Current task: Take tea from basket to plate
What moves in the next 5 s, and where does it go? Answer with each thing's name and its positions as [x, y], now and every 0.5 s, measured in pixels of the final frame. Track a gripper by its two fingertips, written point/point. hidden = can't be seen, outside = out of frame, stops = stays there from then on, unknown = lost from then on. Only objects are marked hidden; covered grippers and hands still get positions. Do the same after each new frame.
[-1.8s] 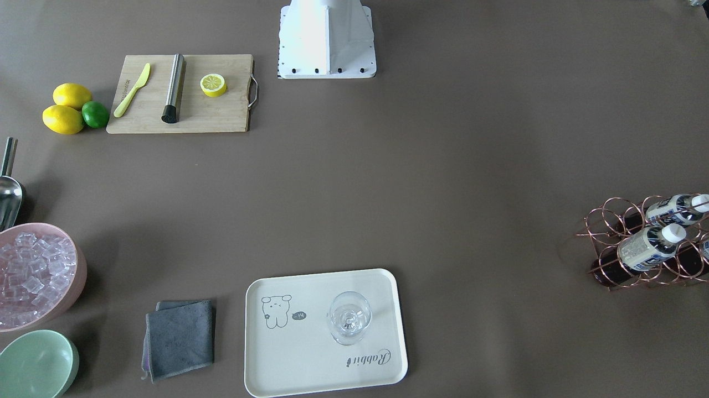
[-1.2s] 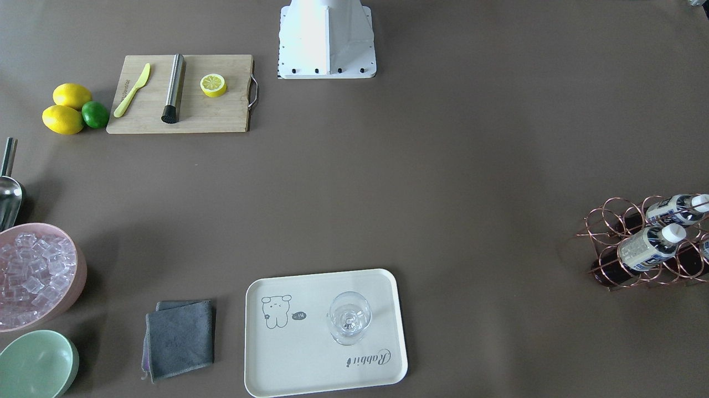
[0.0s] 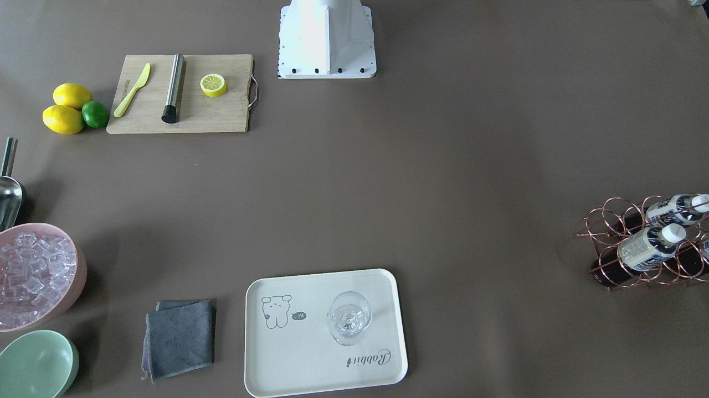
copper wire basket: [658, 240] [658, 239] [658, 238] [654, 233] [648, 226] [640, 219] [533, 212] [449, 201] [396, 183] [353, 162] [332, 151]
tea bottle with white cap: [638, 253] [638, 252] [638, 251] [636, 250] [632, 248] [627, 245] [508, 239] [415, 225] [358, 203] [314, 179] [292, 167]
tea bottle with white cap: [662, 214] [662, 214] [662, 213] [659, 208] [654, 201] [648, 193] [539, 188] [452, 177] [397, 159] [354, 138] [333, 127]
tea bottle with white cap: [706, 254] [706, 253] [706, 252] [705, 248] [704, 240] [701, 233] [594, 231] [506, 220] [447, 201] [401, 179] [379, 168]
robot's left gripper: outside outside outside outside outside outside [618, 161]/[610, 149] [500, 151]/[494, 139] [414, 124]/[410, 113] [356, 98]/[353, 88] [339, 92]/[337, 82]

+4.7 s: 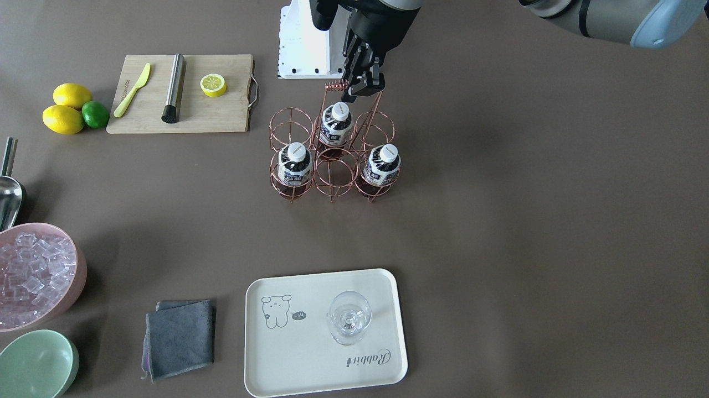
robot's right gripper: outside outside [95, 171]/[48, 205] [170, 158]/[129, 197] [242, 136]/[205, 177] [291, 125]/[258, 162] [299, 127]/[267, 163] [312, 140]/[280, 175] [315, 150]/[289, 178] [309, 158]/[298, 170] [309, 141]/[296, 154]

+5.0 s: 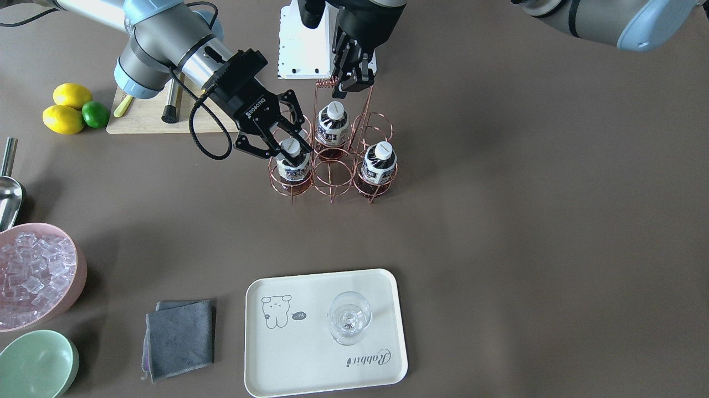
copper wire basket: [332, 154] [329, 154] [326, 154] [335, 157] [346, 160] [357, 164] [409, 184] [476, 200] [549, 215] [603, 231] [645, 249]
tea bottle with white cap: [292, 165] [271, 167] [249, 169] [254, 217] [262, 269] [269, 322] [274, 316] stops
tea bottle with white cap: [330, 127] [327, 129] [325, 130] [335, 134] [347, 138] [359, 142] [413, 161] [482, 177] [557, 192] [612, 208] [653, 226]
tea bottle with white cap: [378, 167] [376, 169] [374, 170] [386, 172] [400, 175] [415, 177] [470, 201] [541, 221] [619, 239] [668, 257] [698, 274]
robot's left gripper: [339, 93]/[337, 83] [340, 93]/[337, 83] [342, 91]/[340, 81] [349, 86]/[347, 76] [362, 85]/[358, 75] [389, 99]/[384, 88] [451, 121]/[445, 111] [548, 136]/[540, 124] [662, 155]/[653, 143] outside outside
robot's right gripper: [309, 141]/[296, 154] [289, 147]/[274, 162] [263, 152]/[244, 169] [229, 202]/[206, 218] [241, 307]/[218, 324] [275, 323]/[255, 337] [285, 315]/[267, 328] [285, 315]/[267, 327] [292, 307]/[258, 330] [292, 306]/[258, 330] [301, 291]/[248, 328]

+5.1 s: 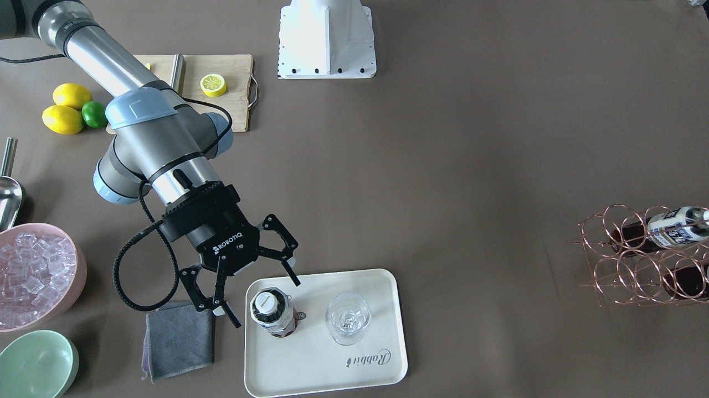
copper wire basket: [656, 253] [668, 259] [675, 263] [674, 264] [674, 264] [672, 264] [668, 264] stops
tea bottle with white cap: [662, 230] [678, 236] [687, 239] [686, 239] [685, 239] [681, 239] [674, 238] [668, 237] stops
robot's right gripper: [297, 287]/[243, 325] [238, 249]/[182, 285] [116, 228]/[63, 252] [46, 207]/[1, 215] [6, 153]/outside outside outside outside outside outside outside

